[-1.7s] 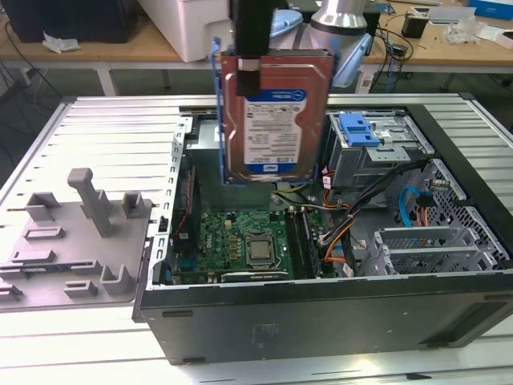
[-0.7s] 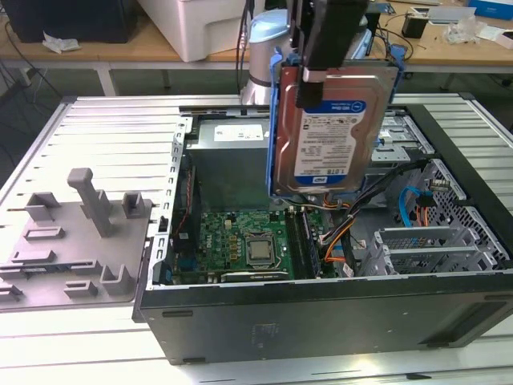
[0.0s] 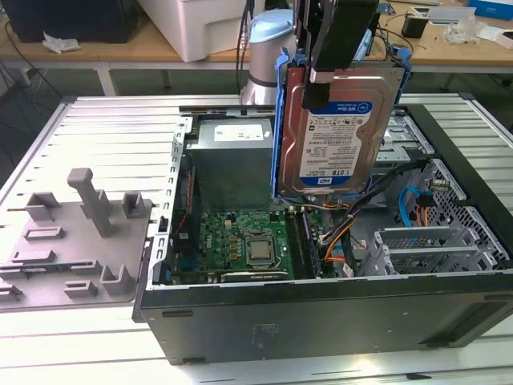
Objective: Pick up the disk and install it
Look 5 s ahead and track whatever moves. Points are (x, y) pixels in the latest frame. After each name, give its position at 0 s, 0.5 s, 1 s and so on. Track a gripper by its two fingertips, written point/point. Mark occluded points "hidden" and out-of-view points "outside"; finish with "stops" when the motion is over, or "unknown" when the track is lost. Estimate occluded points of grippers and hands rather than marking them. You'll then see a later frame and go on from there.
hard disk in blue caddy: (337, 130) (337, 130) (337, 130) (338, 131) (339, 131) (340, 132) (343, 133) (353, 135) (363, 137) (373, 139) (386, 144)
gripper: (309, 96)/(315, 109) (309, 96)/(315, 109) (309, 96)/(315, 109) (309, 95)/(315, 109) (308, 95)/(315, 110) (310, 96)/(316, 112) (316, 97)/(323, 113) (325, 98)/(333, 114) (338, 100)/(346, 116) (348, 104)/(357, 120) (357, 108)/(366, 126)

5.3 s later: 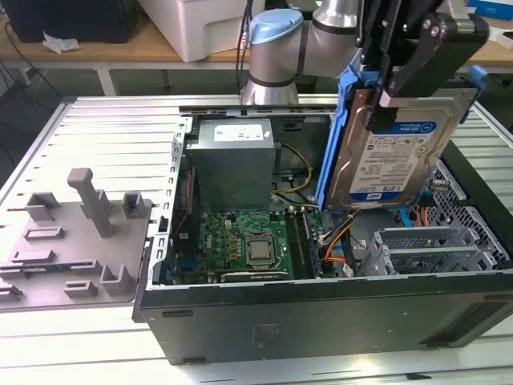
hard disk in blue caddy: (394, 147) (418, 152) (438, 155) (452, 157) (461, 160) (468, 163) (470, 164) (469, 165) (468, 166) (467, 169) (466, 171)
gripper: (369, 111)/(380, 129) (399, 115)/(412, 133) (418, 118)/(432, 136) (434, 119)/(449, 137) (443, 119)/(458, 137) (453, 126)/(468, 145) (452, 126)/(468, 145) (452, 127)/(467, 146) (451, 130)/(466, 148) (450, 132)/(464, 150) (448, 135)/(462, 153)

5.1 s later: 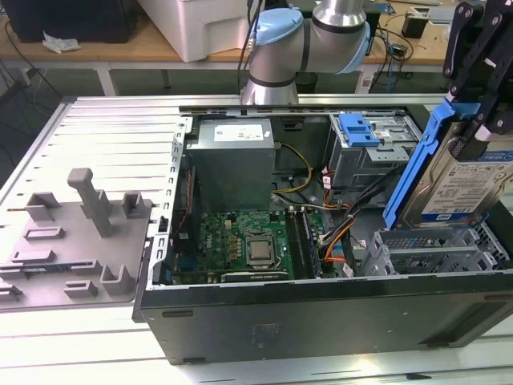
hard disk in blue caddy: (466, 172) (465, 172) (465, 173) (465, 174) (465, 176) (464, 178) (464, 180) (463, 181) (463, 183) stops
gripper: (448, 135)/(462, 154) (447, 136)/(462, 155) (447, 137)/(462, 156) (447, 138)/(461, 157) (447, 140)/(462, 159) (446, 143)/(461, 162) (446, 144)/(461, 163) (446, 147)/(460, 166) (445, 149)/(459, 168) stops

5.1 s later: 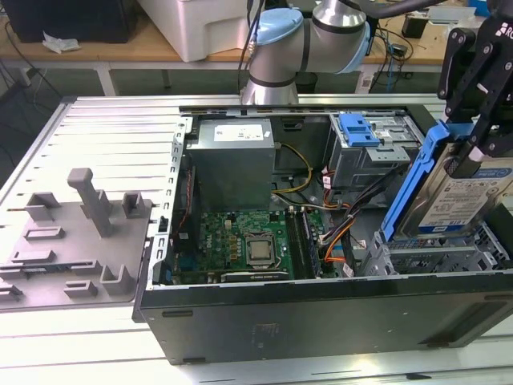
hard disk in blue caddy: (461, 187) (461, 188) (461, 189) (460, 190) (459, 191) (459, 192) (458, 193) (457, 195) (456, 197) stops
gripper: (443, 152)/(458, 171) (444, 153)/(458, 172) (443, 154)/(457, 173) (443, 155)/(457, 174) (443, 156)/(457, 175) (443, 158)/(456, 177) (442, 159)/(456, 178) (441, 161)/(454, 180) (440, 162)/(454, 181) stops

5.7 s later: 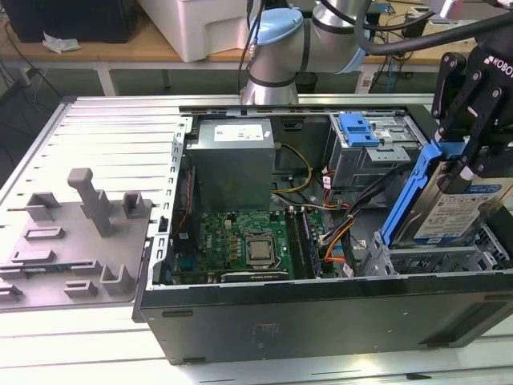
hard disk in blue caddy: (454, 201) (453, 202) (452, 203) (451, 205) (451, 207) (450, 208) (450, 209) (449, 209) (448, 211) stops
gripper: (438, 168)/(451, 187) (437, 169)/(450, 188) (436, 171)/(448, 190) (435, 173)/(447, 192) (434, 174)/(446, 193) (433, 176)/(446, 195) (433, 177)/(445, 196) (432, 178)/(444, 197) (431, 179)/(444, 198) stops

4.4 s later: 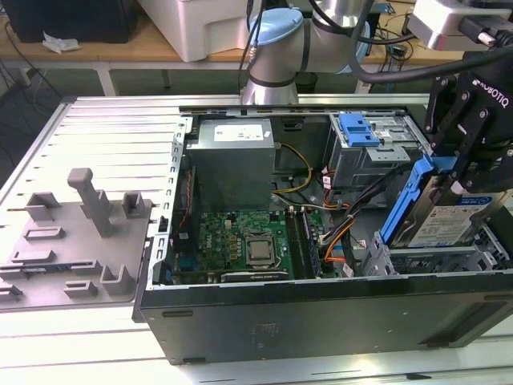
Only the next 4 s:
hard disk in blue caddy: (448, 212) (447, 213) (447, 214) (446, 216) (445, 217) (444, 219) (443, 220) stops
gripper: (431, 180)/(443, 199) (430, 181)/(442, 200) (429, 183)/(441, 202) (428, 185)/(440, 204) (427, 187)/(439, 206) (426, 188)/(438, 207) (425, 190)/(437, 209) stops

